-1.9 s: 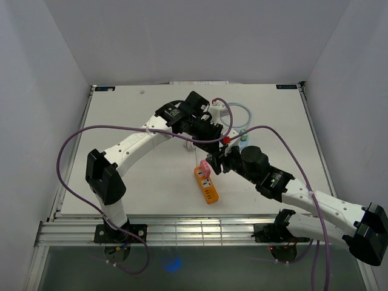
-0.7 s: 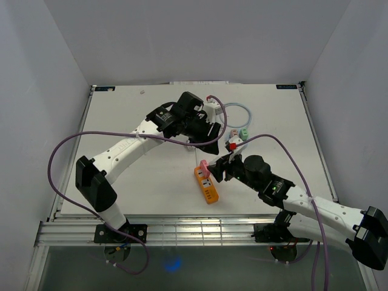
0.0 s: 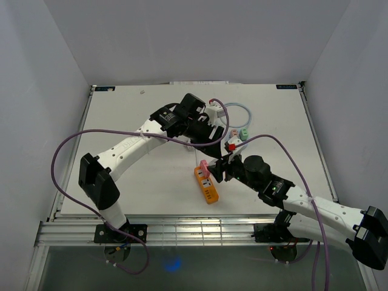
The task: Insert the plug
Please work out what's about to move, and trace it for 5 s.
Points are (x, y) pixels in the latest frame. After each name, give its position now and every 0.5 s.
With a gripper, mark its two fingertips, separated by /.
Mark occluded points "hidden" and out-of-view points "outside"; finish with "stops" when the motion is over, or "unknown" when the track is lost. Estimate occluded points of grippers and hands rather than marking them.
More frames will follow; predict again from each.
white cube plug adapter: (214, 164) (212, 163) (212, 163) (212, 164) (210, 167) (206, 171) (206, 178) stops
robot's left gripper: (211, 151)/(221, 158) (210, 157)/(218, 163) (212, 161)/(218, 164) (214, 161)/(219, 164) (209, 161)/(213, 165) (203, 166)/(207, 171) (201, 173)/(205, 179) (203, 174)/(207, 181) (205, 173)/(209, 180) (205, 175)/(208, 181) (205, 177)/(208, 184)
robot's right gripper: (207, 167)/(218, 158) (206, 164)/(216, 155) (206, 165)/(216, 156) (206, 166)/(218, 156) (211, 161)/(227, 148) (225, 157)/(244, 152) (239, 156)/(257, 154) stops

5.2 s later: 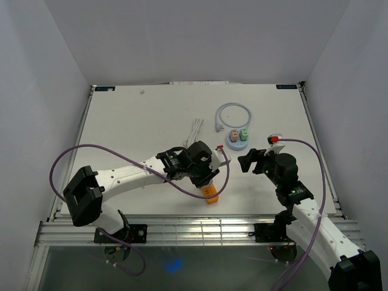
robot's left gripper: (204, 176)/(208, 183) (205, 177)/(208, 183) (206, 177)/(209, 184) (207, 177)/(211, 184) (210, 177)/(214, 183) (210, 176)/(214, 183) (211, 176)/(215, 182) (212, 176)/(216, 182) (212, 176)/(217, 182) (207, 177)/(214, 186) (201, 177)/(209, 189)
robot's right gripper: (239, 157)/(256, 155) (239, 157)/(255, 155) (239, 158)/(253, 156) (232, 165)/(233, 165) (224, 174)/(224, 174) (216, 178)/(217, 178) (211, 174)/(211, 174) (212, 172)/(212, 172) (219, 158)/(219, 158) (223, 158)/(223, 158) (225, 159)/(226, 159)

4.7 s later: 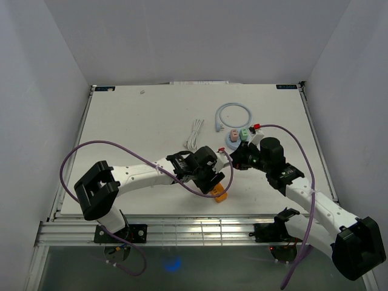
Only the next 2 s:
robot's left gripper: (204, 178)/(212, 189) (198, 172)/(209, 186) (162, 153)/(181, 156) (143, 164)/(160, 161) (144, 162)/(161, 160)
robot's right gripper: (224, 159)/(224, 159) (225, 159)/(233, 159) (243, 151)/(260, 150) (257, 154)/(276, 157) (258, 153)/(277, 157)

